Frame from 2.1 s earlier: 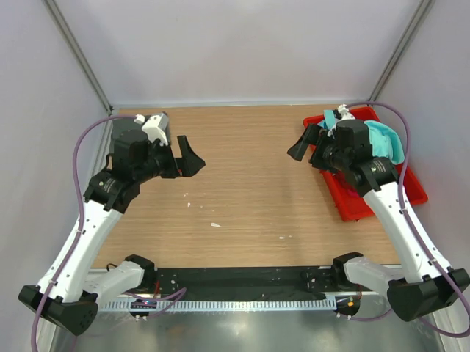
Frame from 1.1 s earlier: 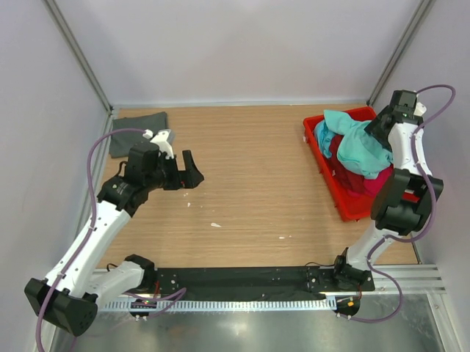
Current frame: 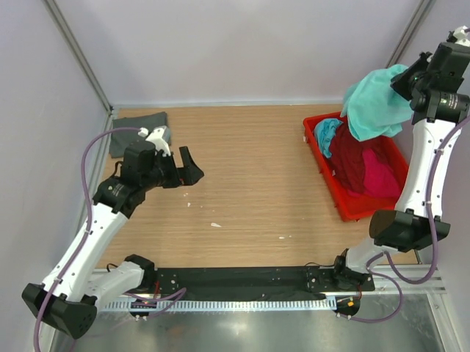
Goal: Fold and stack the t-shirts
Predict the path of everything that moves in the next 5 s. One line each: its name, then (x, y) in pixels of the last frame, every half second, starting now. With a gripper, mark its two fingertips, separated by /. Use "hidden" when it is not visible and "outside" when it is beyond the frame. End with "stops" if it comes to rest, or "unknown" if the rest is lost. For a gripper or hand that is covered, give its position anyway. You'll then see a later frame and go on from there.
turquoise t-shirt: (377, 101) (251, 143) (235, 203) (235, 204) (236, 202) (237, 193) (236, 174) (236, 172) (226, 183) (230, 185) (237, 186)
robot's left gripper: (179, 175)/(202, 173) (173, 172)/(198, 168) (189, 196)/(208, 189) (182, 221)/(201, 213) (188, 223)/(195, 220) (191, 163)/(191, 163) (166, 134)/(166, 134) (137, 120)/(137, 120) (145, 88)/(145, 88) (219, 121)/(219, 121) (202, 122)/(219, 122)
robot's right gripper: (393, 80)/(393, 80) (282, 127)/(285, 128) (283, 180)/(293, 181) (277, 206)/(290, 206) (281, 209)/(290, 209) (293, 186)/(294, 186) (322, 159)/(322, 159) (343, 154)/(343, 154) (340, 146)/(340, 146) (310, 188)/(310, 188) (309, 186)/(322, 192)

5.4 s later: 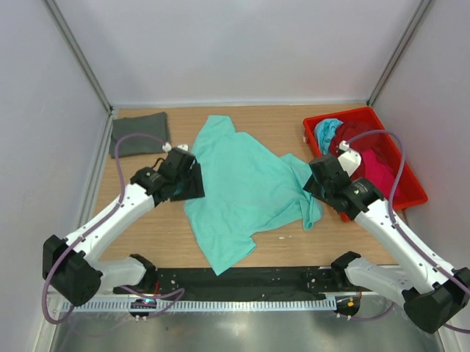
turquoise t-shirt: (243, 187) (243, 187) (243, 185) (242, 178) (242, 176) stops
robot's left gripper: (188, 196)/(204, 193) (197, 250)/(210, 246) (198, 227)/(207, 224) (193, 196)/(202, 192) (179, 215)/(192, 211) (178, 243)/(189, 238) (188, 240)/(191, 238) (185, 220)/(185, 220) (176, 218)/(176, 218) (171, 215)/(171, 215) (176, 220)/(176, 220)
robot's right gripper: (309, 185)/(323, 192) (307, 196)/(319, 203) (307, 196)/(318, 202) (304, 197)/(315, 202) (301, 215)/(309, 219) (297, 216)/(305, 221) (293, 221)/(301, 226) (304, 230)/(306, 231) (319, 229)/(319, 229) (327, 220)/(327, 221) (326, 219)/(327, 219)

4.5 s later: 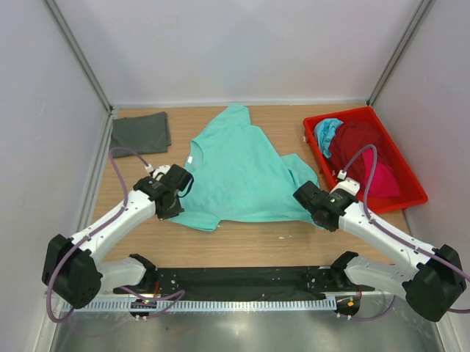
turquoise t-shirt: (242, 173) (242, 174) (242, 175) (242, 176) (242, 176) (242, 176) (242, 176) (240, 154) (242, 175) (223, 146) (222, 110)
robot's left gripper: (170, 215)/(170, 215) (176, 220)/(176, 220) (173, 218)/(173, 218) (181, 219)/(181, 219) (184, 217)/(184, 217) (184, 217)/(184, 217) (184, 217)/(184, 217) (161, 151)/(161, 151) (134, 126)/(134, 126) (145, 65)/(145, 65) (121, 60)/(121, 60)
robot's right gripper: (327, 219)/(327, 219) (326, 217)/(327, 218) (324, 214)/(326, 215) (316, 208)/(321, 213) (317, 232)/(322, 238) (320, 234)/(325, 241) (324, 230)/(325, 230) (346, 170)/(346, 170) (353, 142)/(353, 142) (296, 66)/(296, 66) (332, 79)/(332, 79)

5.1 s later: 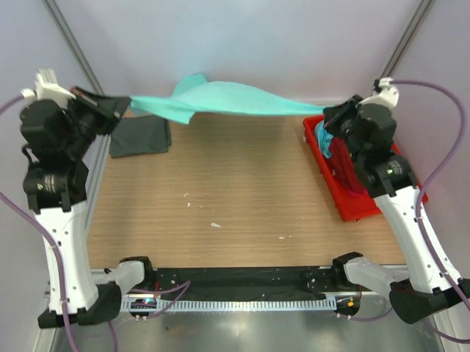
turquoise t-shirt: (222, 100) (230, 150) (233, 181) (233, 179) stops
robot's left gripper: (130, 97)/(130, 97) (155, 211)/(155, 211) (151, 212)/(151, 212) (158, 187)/(158, 187) (161, 175)/(161, 175) (157, 180)/(157, 180) (148, 176)/(158, 171) (169, 206)/(176, 202) (163, 210)/(171, 206) (161, 184)/(174, 176) (173, 192)/(185, 185)
robot's right gripper: (326, 109)/(326, 109) (309, 203)/(309, 203) (312, 216)/(312, 216) (311, 213)/(311, 213) (310, 206)/(310, 206) (307, 197)/(307, 197) (307, 189)/(311, 191) (301, 203)/(304, 205) (301, 212)/(303, 213) (290, 207)/(294, 208) (283, 190)/(288, 191)

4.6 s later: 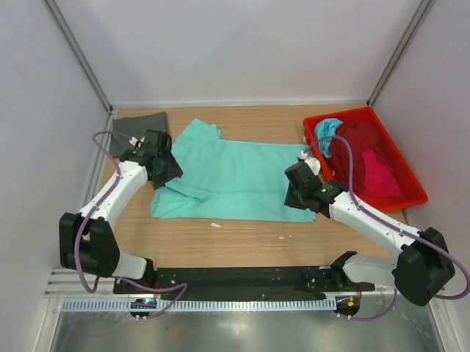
robot's left gripper: (166, 184)/(178, 176) (174, 190)/(186, 183) (175, 188)/(186, 183) (150, 188)/(159, 179) (156, 198)/(162, 191) (153, 201)/(160, 193) (151, 202)/(158, 194) (149, 201)/(157, 193) (163, 197)/(170, 190) (153, 212)/(160, 206) (156, 198)/(162, 192)
robot's right gripper: (287, 200)/(291, 201) (283, 191)/(288, 192) (283, 193)/(288, 194) (224, 191)/(232, 186) (194, 201)/(200, 190) (199, 197)/(201, 194) (204, 183)/(204, 183) (211, 181)/(213, 179) (219, 170)/(223, 168) (249, 180)/(254, 179) (274, 197)/(278, 197)

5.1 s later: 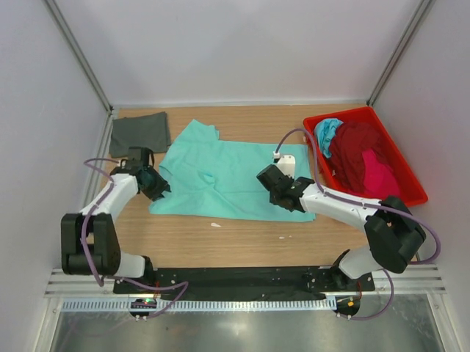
turquoise t-shirt: (231, 177) (227, 183) (228, 188) (228, 188) (228, 188) (228, 188) (228, 188) (230, 187) (230, 186) (230, 187) (230, 190)
robot's left gripper: (164, 196)/(169, 191) (155, 214)/(161, 210) (151, 205)/(159, 197) (161, 143)/(173, 137) (172, 132)/(184, 129) (177, 136)/(188, 134) (180, 137)/(187, 136) (187, 135)/(187, 135) (182, 129)/(182, 129) (174, 134)/(174, 134) (165, 148)/(165, 148)
robot's right gripper: (278, 196)/(281, 196) (294, 211)/(297, 212) (296, 207)/(303, 208) (297, 148)/(305, 149) (294, 148)/(302, 148) (293, 151)/(300, 149) (295, 155)/(300, 153) (298, 151)/(298, 151) (300, 147)/(300, 147) (303, 152)/(303, 152) (302, 156)/(302, 156)

